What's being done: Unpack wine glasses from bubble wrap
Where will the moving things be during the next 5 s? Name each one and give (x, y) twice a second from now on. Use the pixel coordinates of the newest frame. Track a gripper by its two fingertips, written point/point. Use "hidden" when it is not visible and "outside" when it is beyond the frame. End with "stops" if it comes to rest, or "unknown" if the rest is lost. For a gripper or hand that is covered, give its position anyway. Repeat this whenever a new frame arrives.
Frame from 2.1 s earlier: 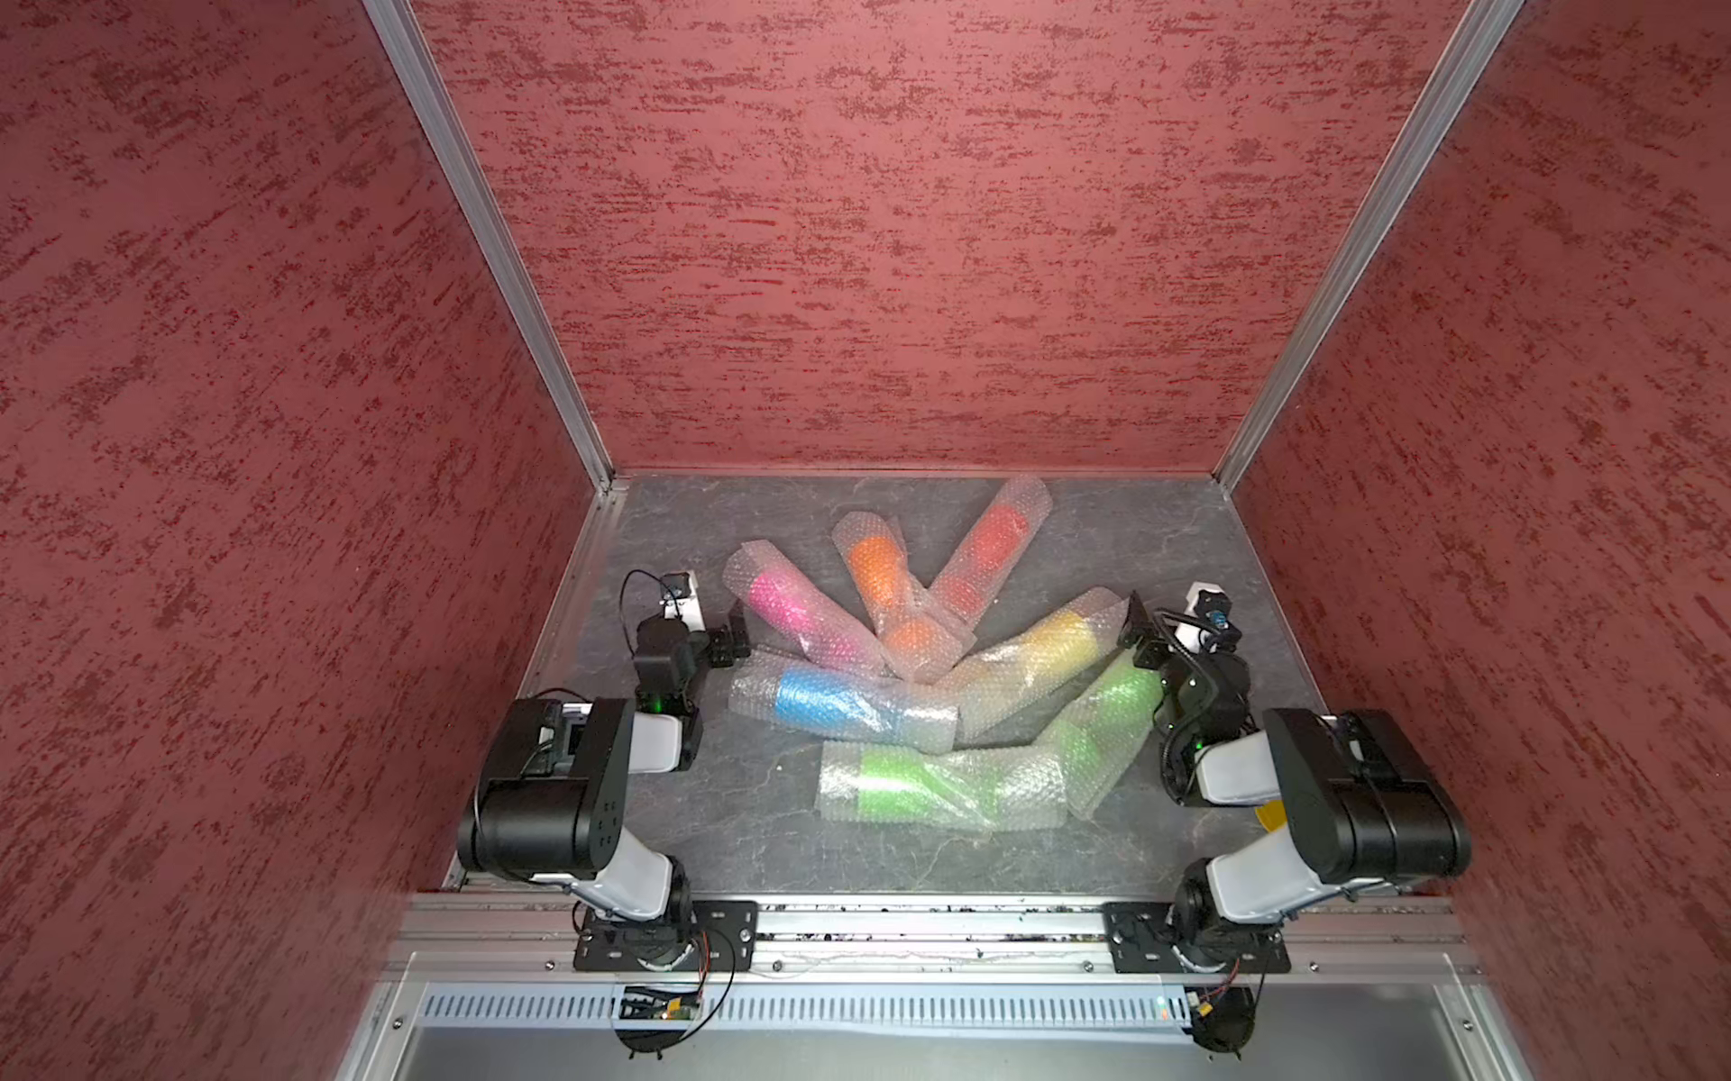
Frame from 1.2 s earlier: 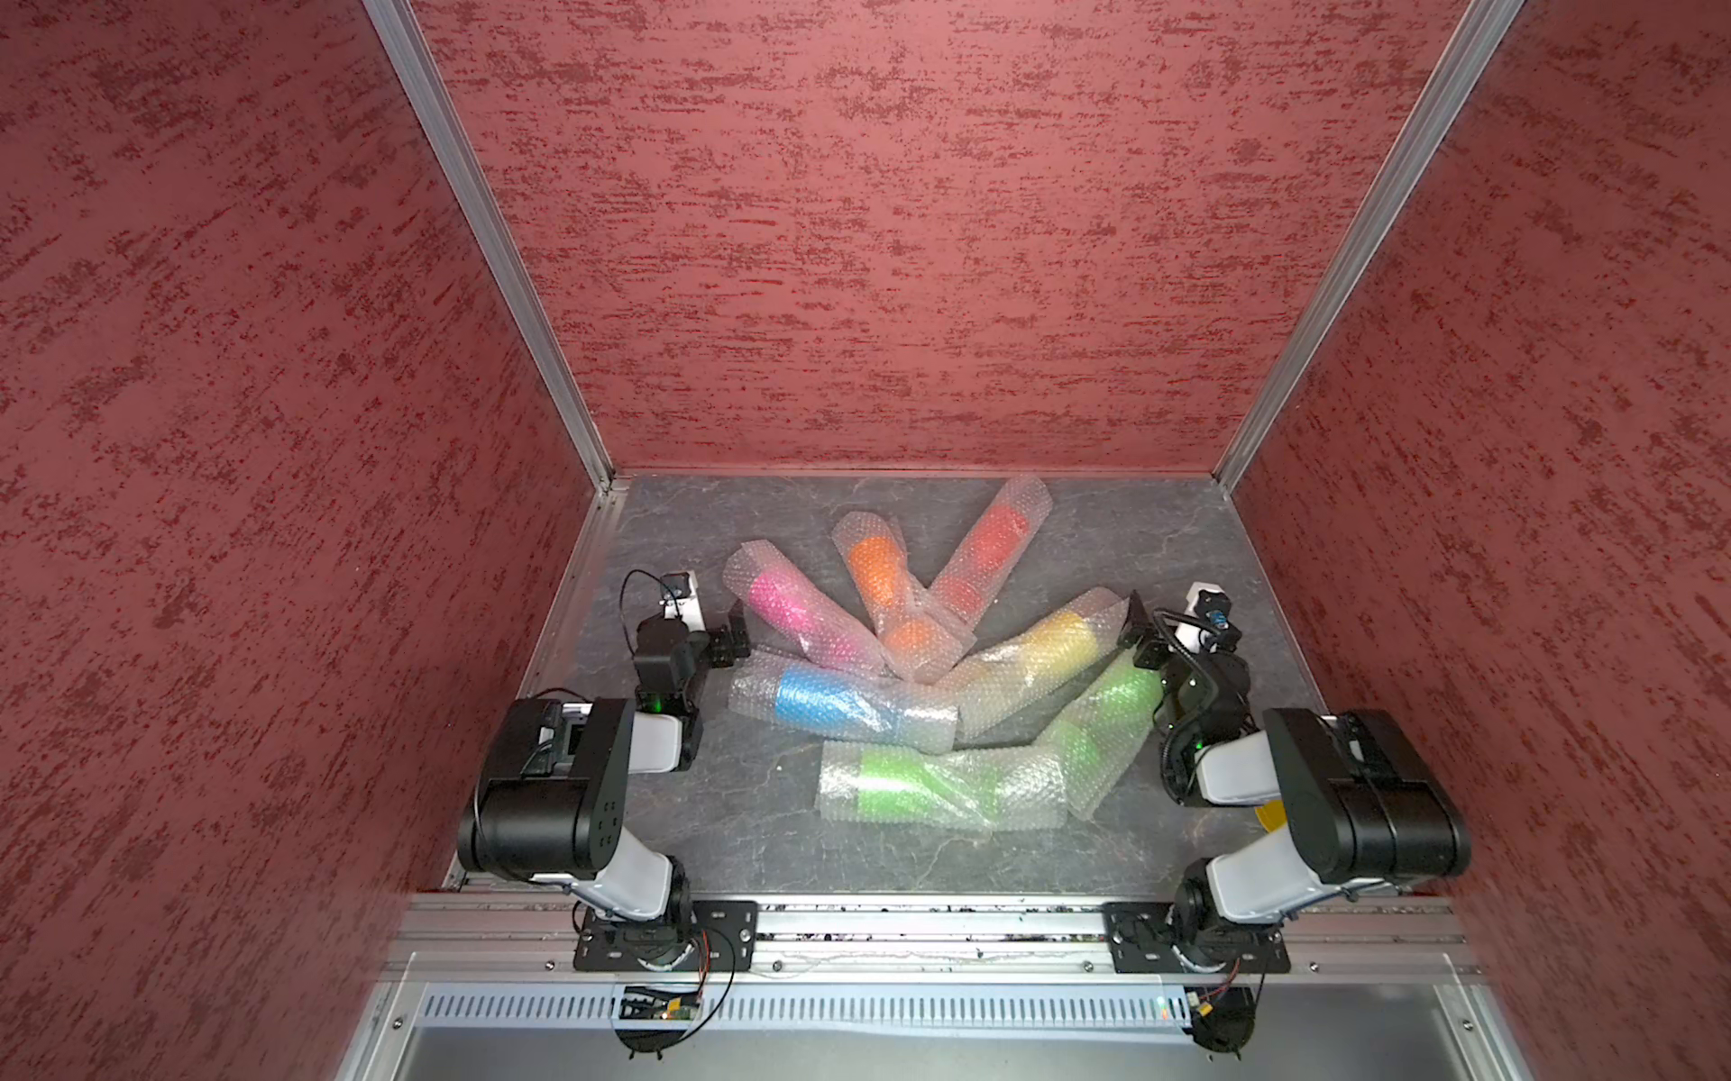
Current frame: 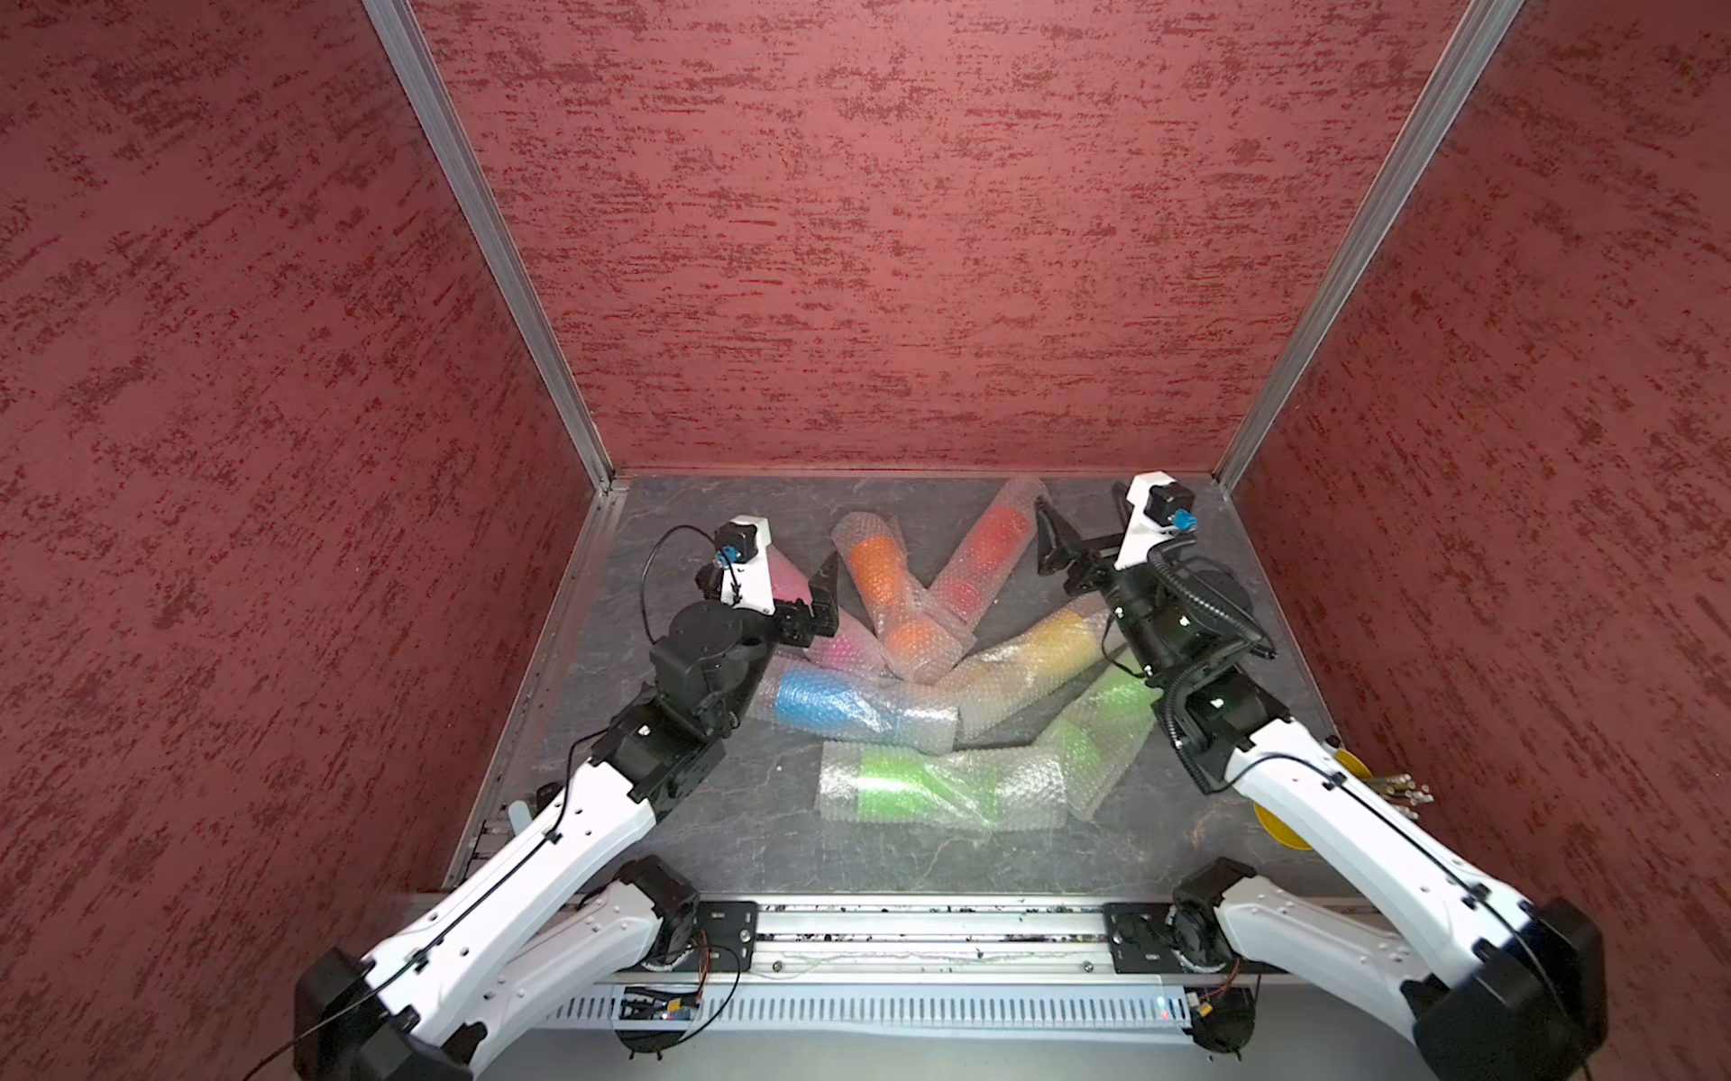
green wine glass: (936, 786) (936, 786) (936, 786) (936, 784) (928, 752) (929, 711) (936, 703) (927, 703) (925, 703) (897, 710) (895, 711)
clear bubble wrap sheet: (941, 786) (941, 786) (941, 786) (941, 784) (937, 757) (941, 723) (944, 718) (933, 721) (930, 722) (908, 727) (905, 728)
bubble-wrapped blue glass: (844, 703) (844, 703) (844, 703) (844, 703) (852, 663) (870, 609) (884, 592) stops
bubble-wrapped pink glass: (803, 611) (803, 611) (803, 611) (803, 611) (805, 585) (809, 550) stops
bubble-wrapped orange glass: (895, 592) (895, 592) (895, 592) (895, 592) (886, 565) (871, 521) (865, 503) stops
bubble-wrapped red glass: (987, 551) (987, 551) (987, 551) (987, 551) (995, 540) (1010, 518) (1019, 506) stops
bubble-wrapped yellow glass: (1036, 662) (1036, 662) (1036, 662) (1036, 662) (1051, 640) (1077, 610) (1090, 596) stops
robot's left gripper: (756, 545)/(833, 555) (736, 681)/(804, 665) (711, 665)/(779, 643) (716, 662)/(782, 645) (717, 663)/(783, 645) (716, 663)/(783, 644) (721, 665)/(787, 646) (785, 692)/(848, 677) (824, 709)/(884, 697) (839, 714)/(900, 701) (849, 725)/(903, 710)
robot's right gripper: (1042, 498)/(1114, 488) (990, 591)/(1049, 552) (922, 810)/(931, 730) (901, 829)/(909, 752) (892, 786)/(916, 732) (888, 693)/(933, 668) (903, 669)/(952, 681) (908, 652)/(951, 662) (961, 670)/(967, 671) (918, 684)/(928, 685) (911, 693)/(928, 695)

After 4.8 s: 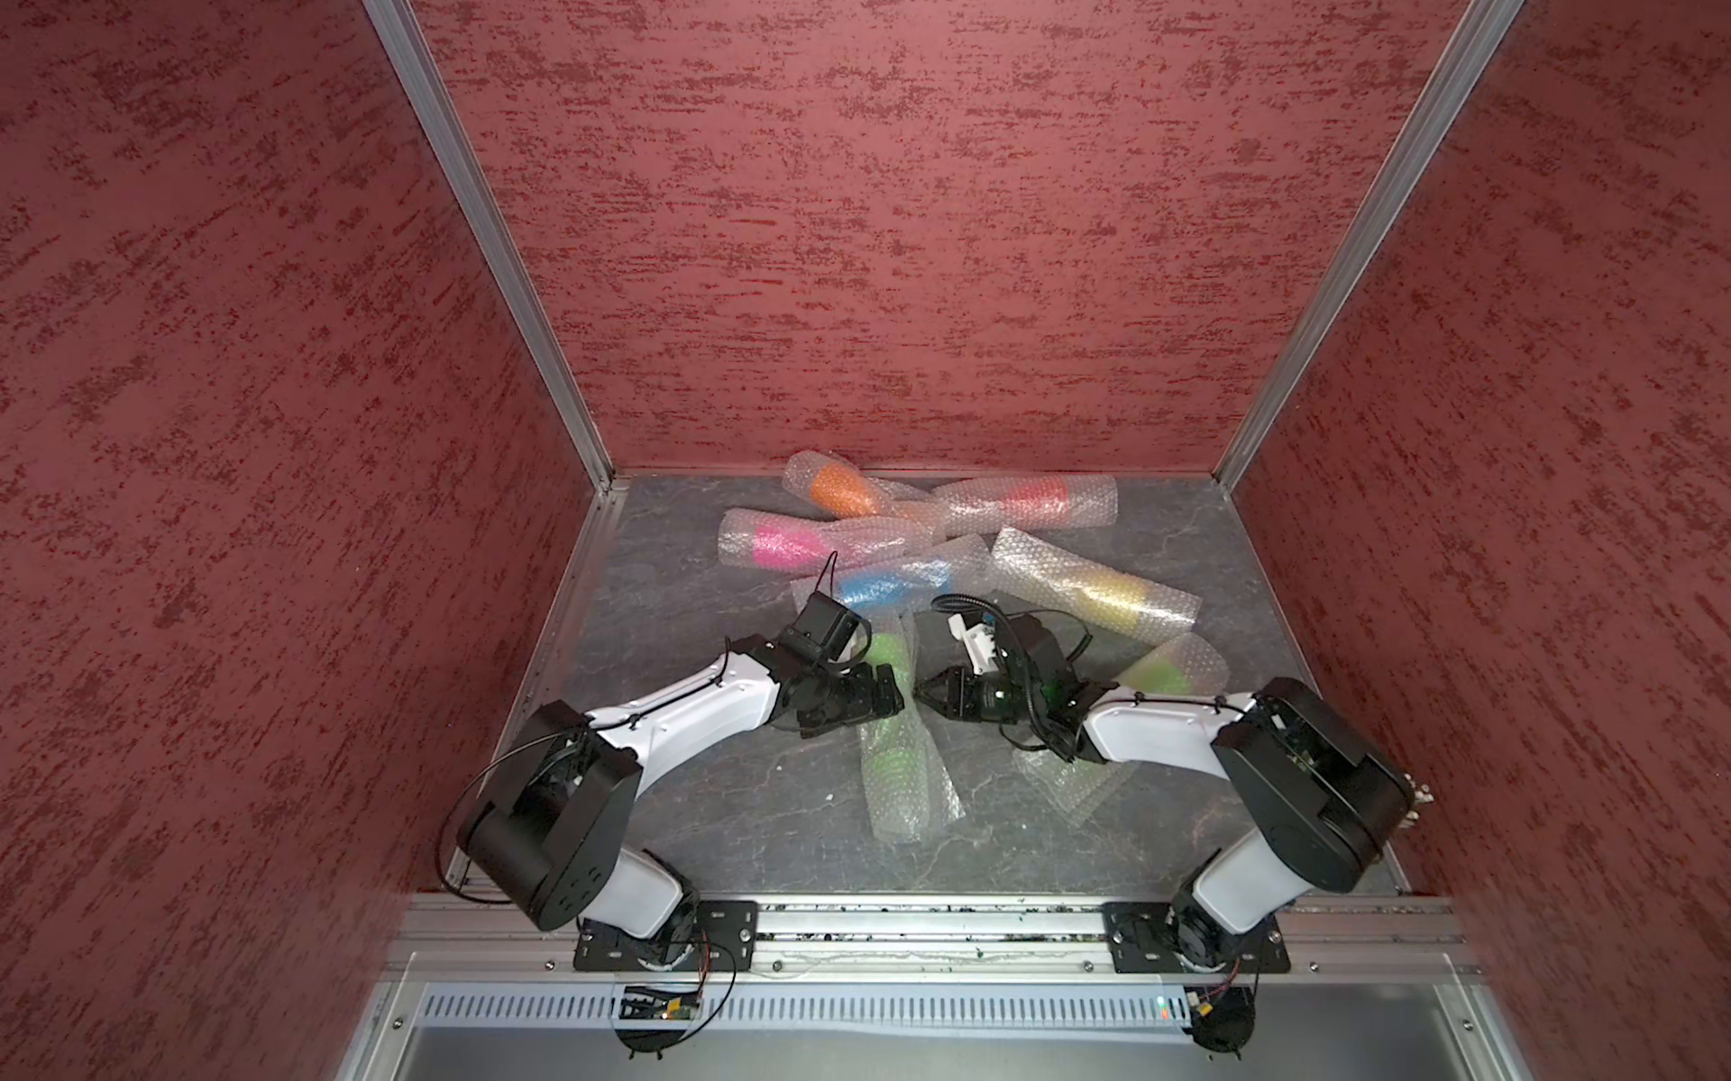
green wine glass: (895, 711) (895, 711) (884, 711) (883, 711) (882, 711) (872, 710) (862, 710) (863, 713) (853, 713) (842, 713) (834, 713)
robot's left gripper: (846, 721)/(903, 706) (851, 727)/(900, 712) (847, 727)/(891, 713) (846, 727)/(889, 713) (852, 725)/(887, 713) (855, 721)/(876, 714) (831, 727)/(858, 715) (812, 696)/(859, 680) (858, 724)/(908, 716) (773, 731)/(825, 701) (768, 684)/(828, 664)
robot's right gripper: (913, 692)/(922, 693) (912, 704)/(925, 703) (921, 705)/(932, 703) (888, 703)/(912, 695) (905, 707)/(906, 706) (920, 709)/(921, 708) (941, 703)/(942, 703) (944, 697)/(946, 697) (945, 700)/(946, 700) (989, 710)/(990, 710) (1000, 693)/(1026, 698)

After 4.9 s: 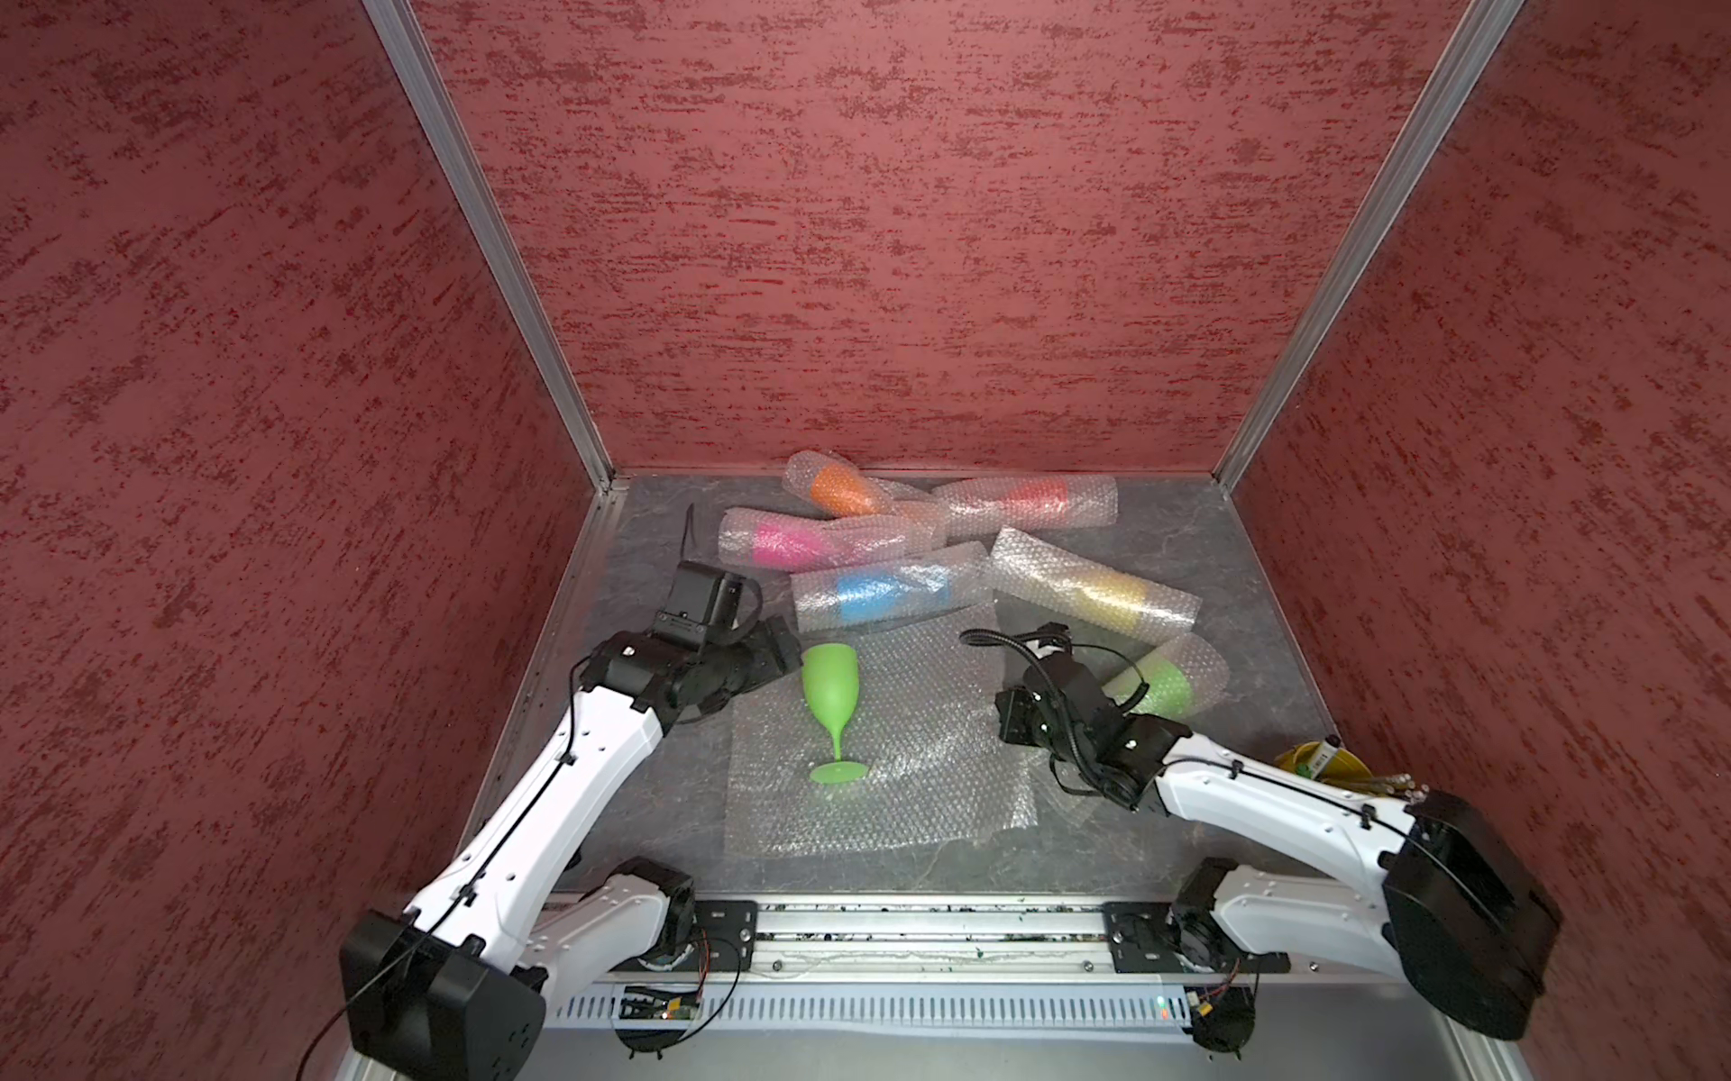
green wine glass: (833, 713) (837, 713) (841, 713) (847, 712) (850, 711) (849, 711) (848, 711) (845, 712) (827, 697) (789, 657) (720, 615)
robot's left gripper: (744, 678)/(802, 650) (738, 722)/(793, 689) (755, 749)/(806, 710) (754, 732)/(806, 694) (799, 677)/(862, 655) (819, 677)/(882, 661) (824, 675)/(882, 662) (821, 691)/(872, 682) (807, 665)/(858, 654) (758, 603)/(807, 594) (672, 579)/(721, 566)
robot's right gripper: (997, 699)/(1008, 701) (971, 673)/(976, 674) (972, 705)/(973, 705) (984, 703)/(1004, 707) (961, 669)/(1021, 678) (968, 669)/(1029, 678) (966, 662)/(1024, 671) (969, 657)/(1027, 665) (976, 646)/(1033, 655) (976, 630)/(1031, 636) (964, 624)/(1017, 625)

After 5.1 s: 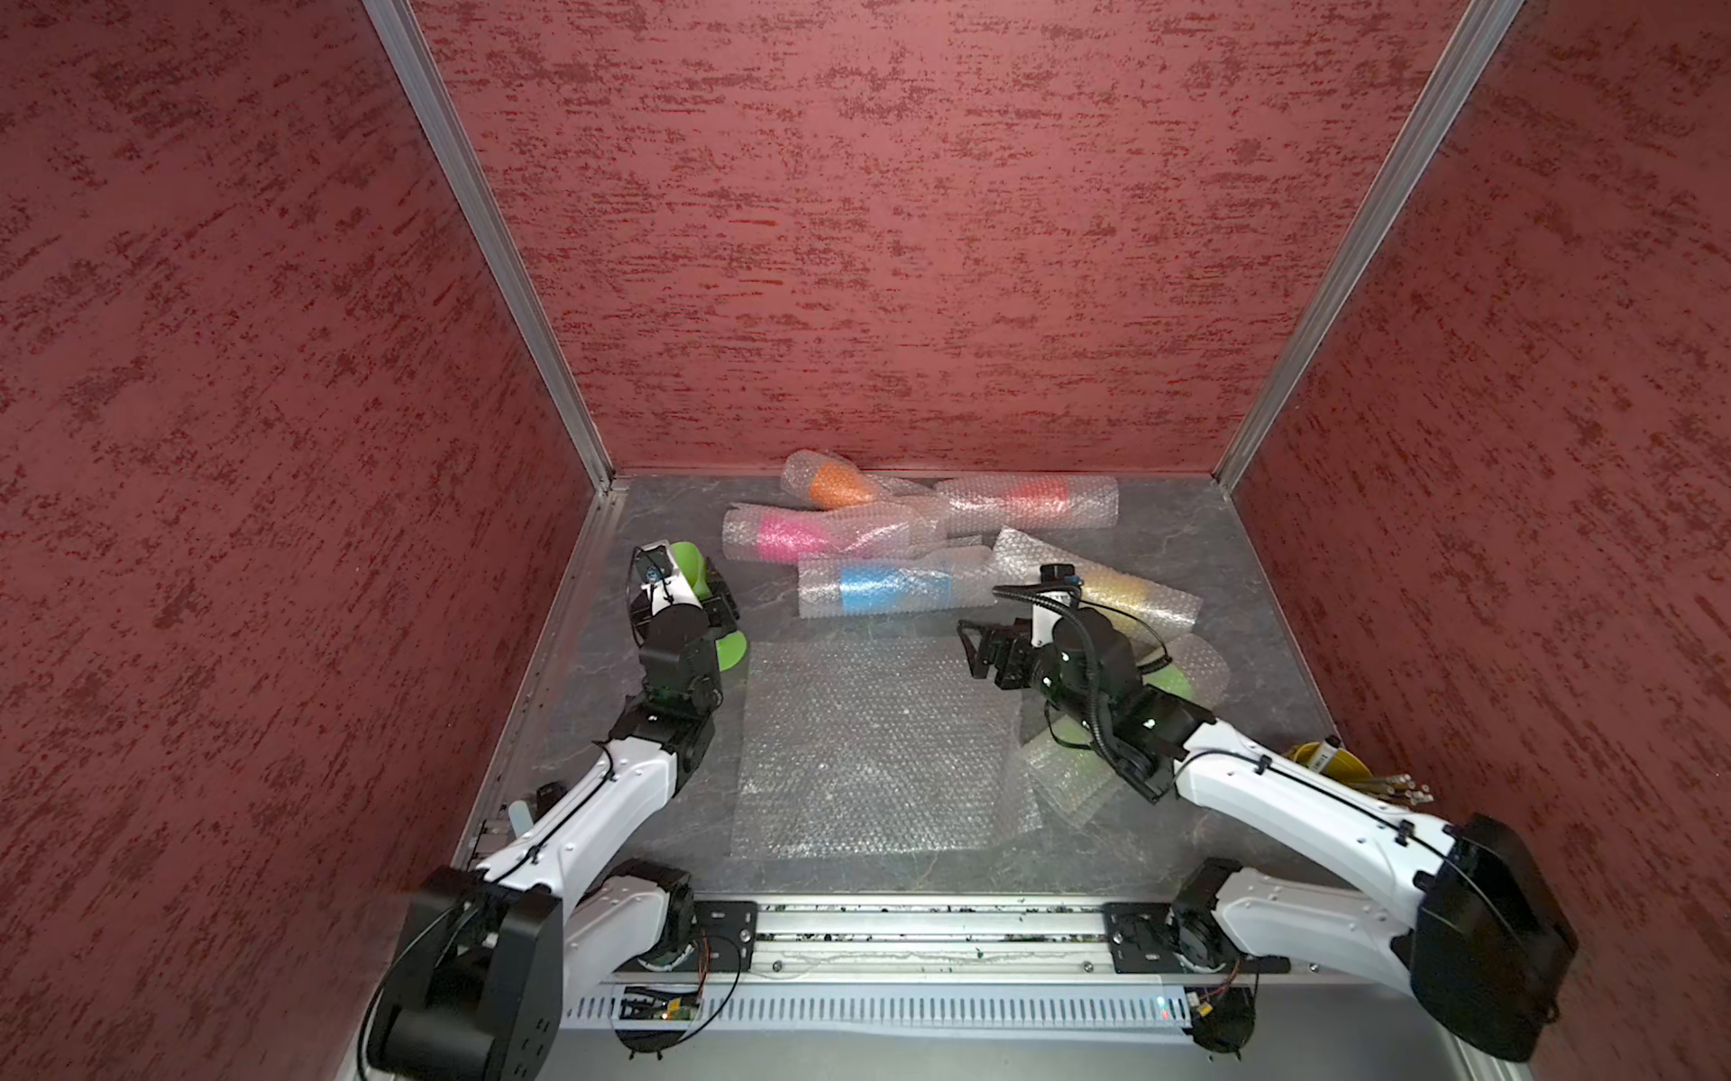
green wine glass: (703, 608) (592, 611) (582, 611) (575, 610) stops
robot's left gripper: (655, 577)/(705, 561) (553, 592)/(597, 561) (537, 590)/(579, 560) (539, 593)/(584, 562) (531, 591)/(581, 556) (527, 599)/(578, 561) (516, 572)/(574, 530) (643, 488)/(723, 467) (737, 571)/(808, 549) (723, 618)/(790, 600) (722, 609)/(790, 590)
robot's right gripper: (960, 624)/(1014, 624) (954, 622)/(1009, 616) (946, 620)/(1001, 611) (949, 620)/(1004, 612) (953, 621)/(1008, 613) (956, 621)/(1011, 612) (961, 620)/(1017, 611) (958, 582)/(1019, 577) (924, 590)/(980, 552) (891, 601)/(913, 545) (892, 618)/(906, 569)

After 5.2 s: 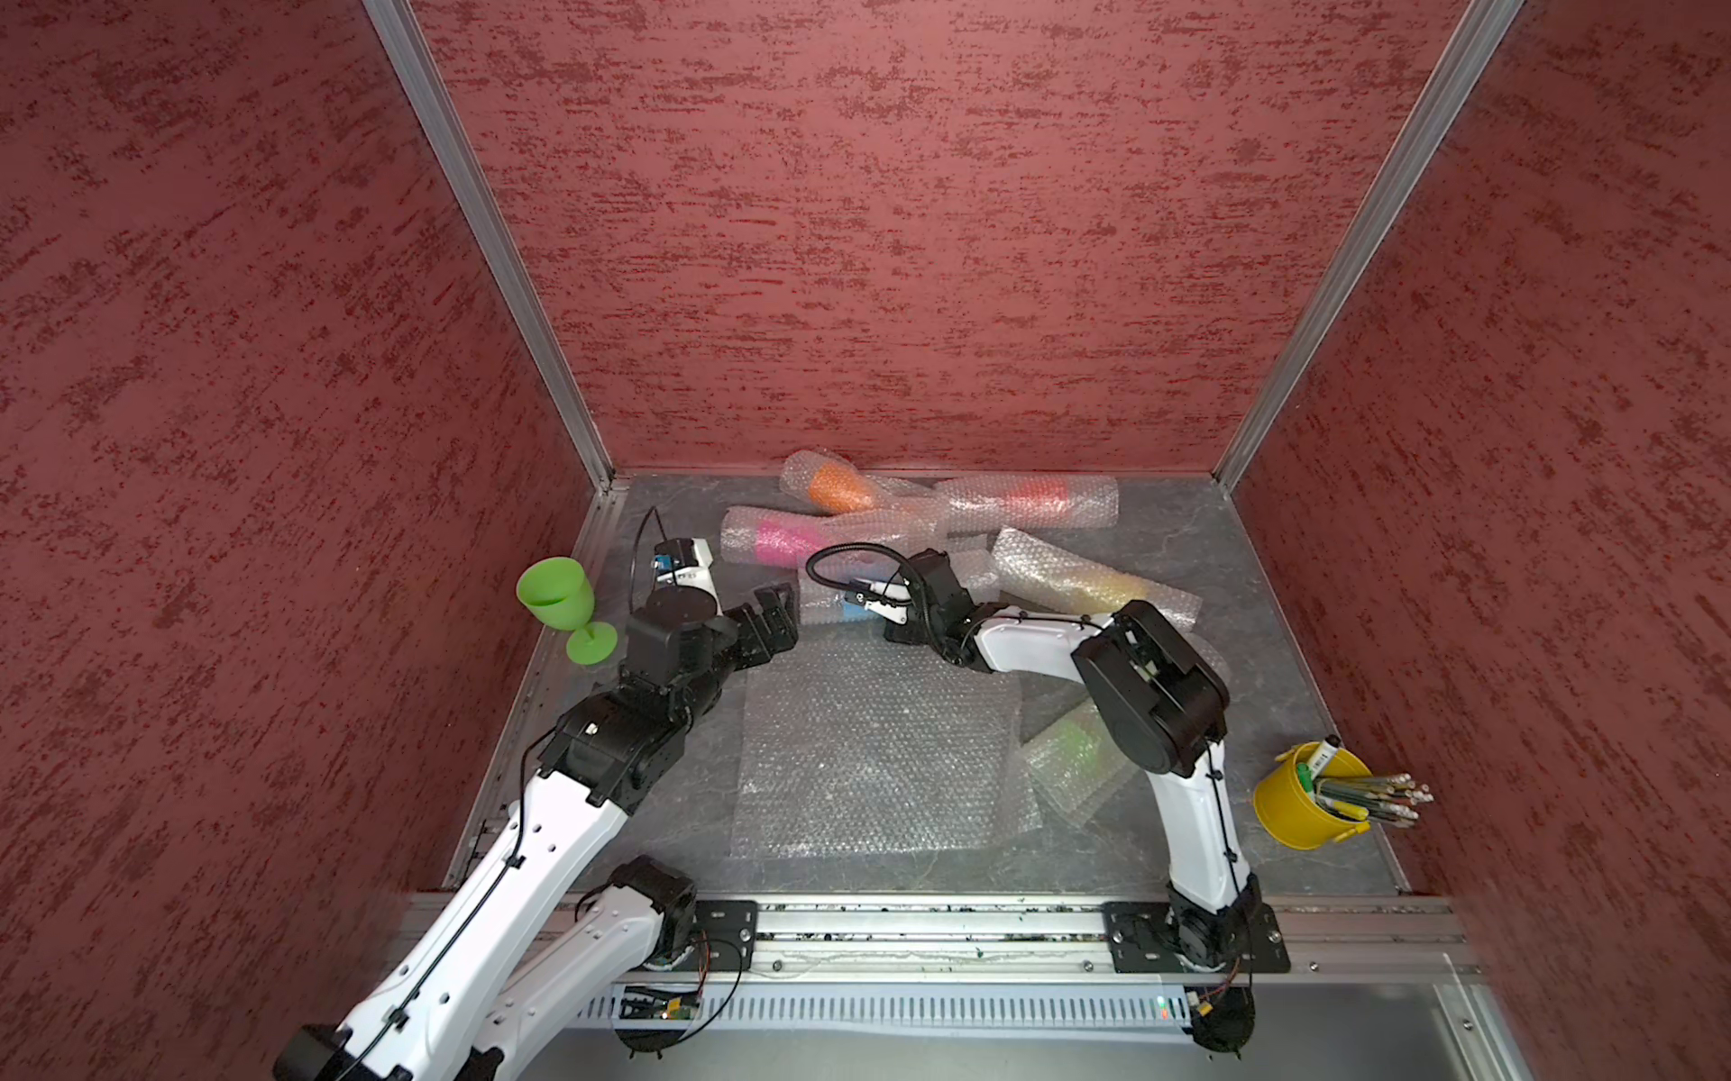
bubble-wrapped blue glass: (898, 586) (906, 554) (936, 449) (973, 559) (947, 688) (912, 745) (853, 748) (860, 746) (865, 746) (879, 749) (886, 746)
robot's left gripper: (722, 608)/(789, 589) (711, 607)/(778, 585) (704, 601)/(769, 575) (719, 604)/(780, 578) (730, 608)/(790, 583) (730, 608)/(791, 583) (791, 650)/(849, 629) (762, 701)/(825, 679) (776, 750)/(835, 724) (796, 748)/(853, 725) (825, 748)/(875, 730)
robot's right gripper: (894, 614)/(908, 569) (905, 580)/(923, 542) (924, 481)/(968, 457) (942, 564)/(975, 567) (918, 694)/(952, 712) (899, 705)/(947, 727) (915, 659)/(941, 667) (867, 722)/(907, 721) (866, 729)/(896, 723) (893, 728)/(911, 725) (901, 722)/(920, 719)

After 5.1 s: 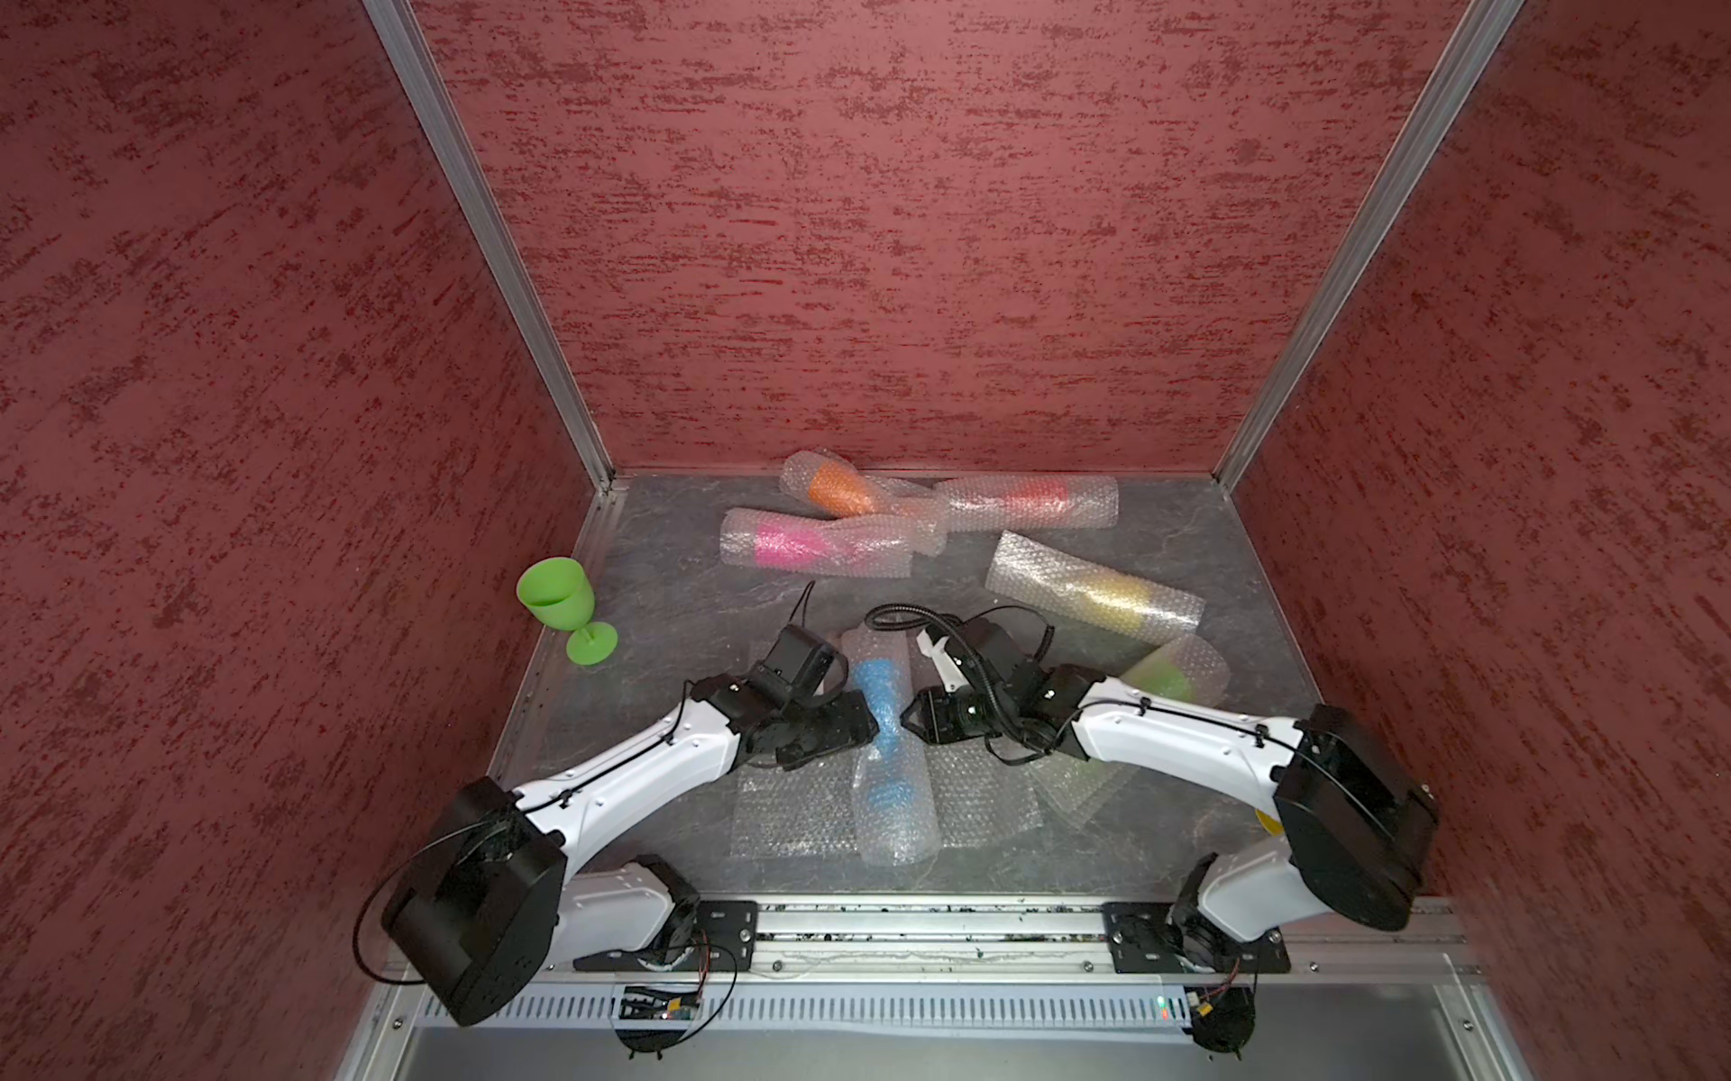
bubble-wrapped blue glass: (887, 746) (890, 744) (893, 742) (894, 740) (890, 740) (895, 735) (907, 717) (916, 705) (924, 710) (933, 713) (941, 713)
robot's left gripper: (829, 747)/(878, 730) (832, 744)/(881, 727) (836, 743)/(882, 727) (824, 740)/(871, 723) (845, 740)/(889, 725) (882, 727)/(892, 724) (884, 702)/(885, 701) (874, 705)/(875, 705) stops
robot's right gripper: (901, 721)/(920, 718) (887, 714)/(923, 707) (907, 709)/(912, 707) (908, 701)/(917, 699) (910, 704)/(911, 703) (913, 700)/(914, 700) (938, 674)/(939, 673) (975, 670)/(976, 670) (993, 685)/(995, 685) (996, 688)/(1029, 688) (1001, 670)/(1035, 671)

